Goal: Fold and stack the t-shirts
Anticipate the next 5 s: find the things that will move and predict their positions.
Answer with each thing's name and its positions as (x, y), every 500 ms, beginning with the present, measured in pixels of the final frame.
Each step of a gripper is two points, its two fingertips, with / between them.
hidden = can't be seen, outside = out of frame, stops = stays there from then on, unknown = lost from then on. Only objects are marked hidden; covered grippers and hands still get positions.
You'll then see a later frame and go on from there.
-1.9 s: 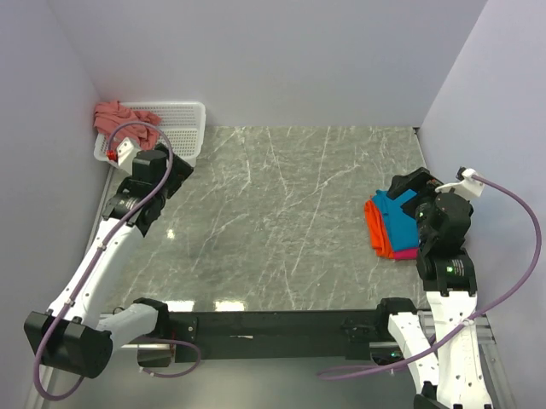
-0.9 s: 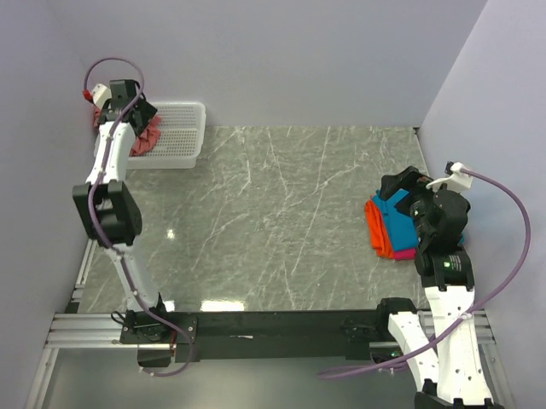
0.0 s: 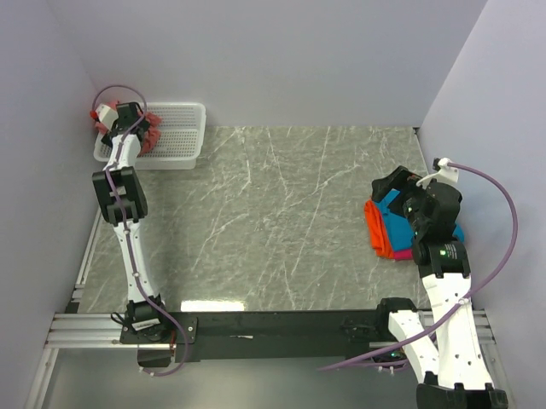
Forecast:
salmon-red t-shirt: (128, 128) (129, 126) (126, 118) (147, 79) (233, 118) (272, 190) (276, 208) (275, 206) (274, 205) (276, 205) (282, 207)
robot's left gripper: (127, 149)/(140, 129) (133, 132)/(134, 131) (121, 102)/(122, 101) (135, 48)/(136, 47) (240, 82)/(241, 82) (278, 181)/(297, 175) (235, 208)/(261, 198) (209, 232)/(232, 218) (223, 215)/(242, 204) (242, 212)/(242, 212) (214, 174)/(214, 174)
robot's right gripper: (375, 181)/(400, 192) (375, 179)/(400, 190) (376, 185)/(402, 195) (371, 189)/(396, 197) (369, 189)/(394, 198) (359, 195)/(382, 204) (303, 228)/(328, 228) (265, 249)/(288, 245) (285, 246)/(285, 246) (299, 229)/(299, 229) (337, 197)/(337, 197)

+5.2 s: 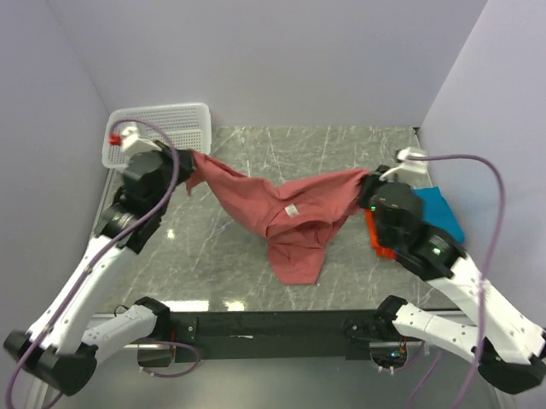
salmon-red t-shirt: (285, 209) (271, 186) (269, 173) (281, 165) (273, 194) (266, 224) (266, 225) (266, 225) (263, 231) (257, 239) (255, 239)
robot's left gripper: (190, 151)/(190, 151) (102, 123)/(102, 123) (161, 81)/(161, 81) (177, 53)/(177, 53) (180, 201)/(181, 201) (167, 226)/(192, 207) (204, 201)/(229, 190) (215, 211)/(239, 201) (224, 247)/(248, 236) (238, 277)/(264, 271) (218, 202)/(245, 189)
robot's right gripper: (365, 174)/(365, 174) (431, 147)/(431, 147) (406, 118)/(406, 118) (404, 78)/(404, 78) (364, 210)/(364, 210) (340, 230)/(364, 237) (312, 225)/(337, 231) (313, 228)/(337, 237) (292, 206)/(314, 211) (243, 193)/(263, 191) (277, 218)/(300, 219)

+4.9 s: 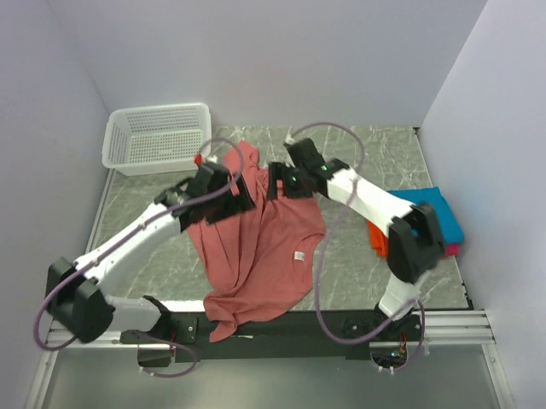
salmon-red t-shirt: (256, 239) (253, 238) (253, 237) (275, 217) (283, 204) (278, 203) (278, 203) (276, 204) (271, 204) stops
robot's left gripper: (227, 217)/(254, 206) (224, 197)/(249, 189) (219, 210)/(244, 202) (228, 199)/(252, 190) (232, 184)/(256, 175) (208, 196)/(234, 185) (212, 214)/(237, 204) (186, 243)/(211, 231) (157, 254)/(178, 233) (169, 242)/(180, 230) (174, 234)/(174, 234)
robot's right gripper: (267, 199)/(289, 198) (277, 250)/(300, 251) (286, 231)/(308, 235) (313, 191)/(333, 197) (324, 158)/(343, 163) (311, 190)/(333, 194) (302, 225)/(323, 230) (303, 223)/(323, 229) (303, 223)/(323, 229) (311, 216)/(332, 221) (327, 230)/(350, 236)

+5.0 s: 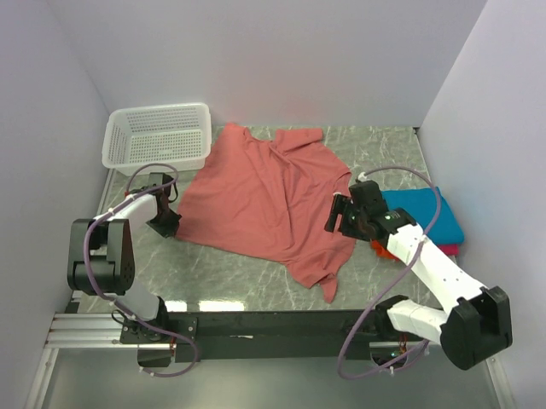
salmon-red t-shirt: (270, 204) (270, 204) (270, 204) (273, 181) (280, 148) (285, 162) (276, 207) (264, 250) (261, 243) (259, 244) (258, 247)
robot's left gripper: (174, 234)/(174, 234) (174, 233)/(174, 233) (175, 231)/(175, 231) (177, 188)/(177, 188) (168, 116)/(168, 116) (85, 67)/(85, 67) (76, 68)/(76, 68) (172, 149)/(172, 149) (187, 169)/(187, 169) (183, 166)/(183, 166) (178, 168)/(178, 168)
robot's right gripper: (326, 227)/(349, 233) (321, 286)/(344, 289) (329, 291)/(329, 291) (361, 207)/(361, 207) (404, 133)/(404, 133) (501, 116)/(501, 116) (511, 112)/(511, 112) (373, 129)/(373, 129) (343, 156)/(343, 156) (351, 173)/(351, 173) (347, 208)/(347, 208)

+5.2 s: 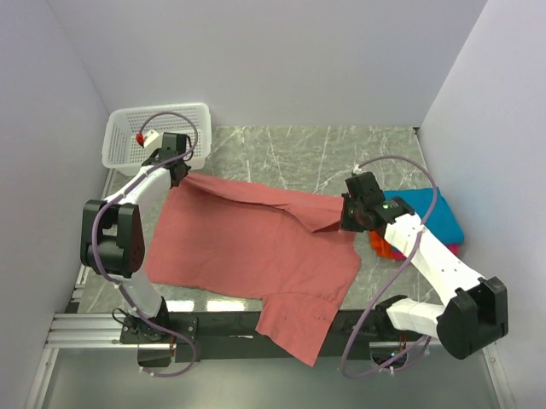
salmon-red t-shirt: (258, 249) (257, 250) (255, 251) (255, 251) (258, 248) (265, 239) (269, 233) stops
robot's left gripper: (176, 174)/(176, 174) (171, 182)/(171, 182) (157, 204)/(175, 189) (169, 194)/(190, 175) (179, 207)/(200, 191) (180, 211)/(199, 192) (168, 205)/(186, 184) (168, 275)/(184, 248) (180, 297)/(193, 272) (178, 281)/(178, 281) (178, 275)/(178, 275)
robot's right gripper: (343, 225)/(343, 225) (342, 241)/(342, 241) (324, 265)/(341, 267) (319, 227)/(342, 232) (324, 218)/(346, 224) (324, 189)/(345, 193) (328, 173)/(350, 177) (339, 184)/(362, 194) (339, 185)/(363, 196) (339, 201)/(364, 211) (303, 289)/(326, 281)

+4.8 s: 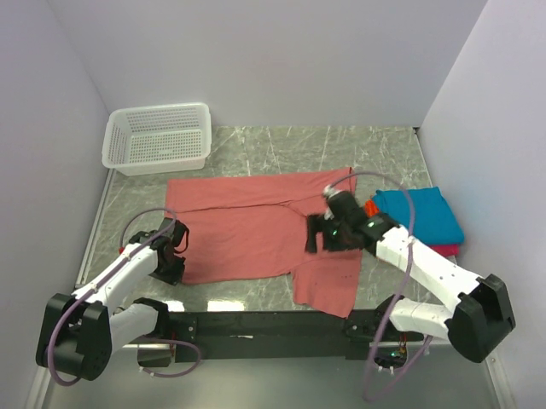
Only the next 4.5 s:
salmon-red t-shirt: (269, 233) (269, 232) (268, 230) (267, 226) (266, 217) (264, 210) stops
robot's left gripper: (178, 279)/(178, 279) (177, 274)/(177, 274) (177, 271)/(177, 271) (178, 261)/(178, 261) (178, 242)/(178, 242) (179, 220)/(179, 220) (176, 217)/(181, 209) (169, 217)/(184, 193) (174, 211)/(190, 188) (172, 211)/(189, 188)
robot's right gripper: (306, 250)/(331, 247) (310, 308)/(330, 301) (327, 309)/(329, 308) (329, 263)/(329, 263) (329, 217)/(329, 217) (329, 195)/(329, 195) (317, 182)/(321, 181) (311, 183)/(334, 182) (302, 201)/(325, 203) (307, 160)/(329, 166)

